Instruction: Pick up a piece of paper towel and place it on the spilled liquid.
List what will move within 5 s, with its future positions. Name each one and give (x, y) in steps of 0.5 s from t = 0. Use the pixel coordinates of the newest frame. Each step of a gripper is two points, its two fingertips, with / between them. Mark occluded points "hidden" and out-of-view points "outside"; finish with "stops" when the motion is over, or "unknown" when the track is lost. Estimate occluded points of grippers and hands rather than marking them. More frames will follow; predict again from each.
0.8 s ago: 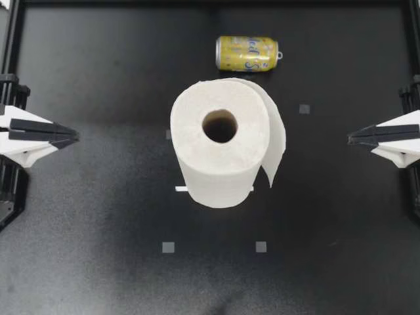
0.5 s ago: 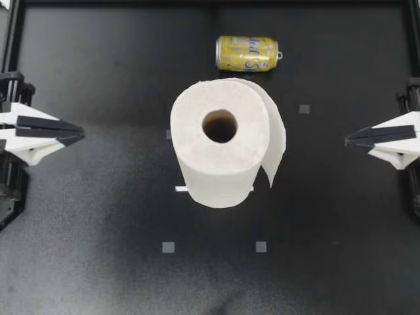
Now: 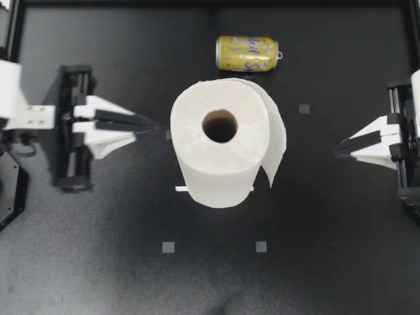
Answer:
white paper towel sheet: (270, 129) (270, 129) (271, 129) (271, 129) (272, 129) (276, 127) (284, 132) (301, 139) (308, 142) (310, 123) (316, 92)
robot's left gripper: (146, 123)/(146, 127) (195, 107)/(196, 111) (199, 107)/(199, 111) (199, 107)/(199, 111) (198, 107)/(199, 111) (198, 107)/(198, 111) (193, 110)/(194, 114) (193, 113)/(193, 116) (194, 112)/(194, 115) (192, 108)/(193, 112) (182, 101)/(182, 104)
robot's right gripper: (343, 152)/(343, 150) (365, 135)/(365, 133) (316, 177)/(320, 172) (276, 199)/(314, 160) (267, 168)/(309, 136) (264, 142)/(301, 118) (284, 136)/(284, 136) (320, 142)/(320, 142) (350, 144)/(350, 144) (340, 104)/(340, 104) (348, 75)/(348, 75)

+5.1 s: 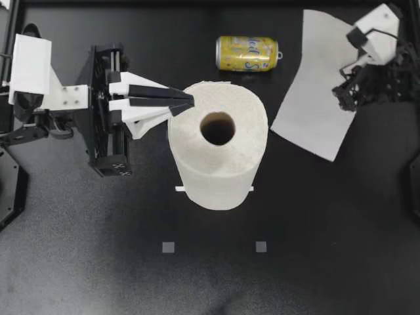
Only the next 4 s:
white paper towel sheet: (317, 85) (309, 77) (305, 74) stops
robot's left gripper: (181, 101)/(182, 105) (180, 101)/(180, 104) (178, 100)/(178, 104) (173, 101)/(174, 104) (157, 103)/(157, 107) (132, 106)/(132, 110) (132, 106)/(132, 110) stops
robot's right gripper: (345, 72)/(345, 72) (323, 58)/(323, 58) (313, 57)/(320, 51) (322, 55)/(352, 32) (333, 75)/(365, 49) (338, 90)/(344, 82) (359, 96)/(360, 93) (361, 127)/(360, 123) (361, 135)/(361, 131)

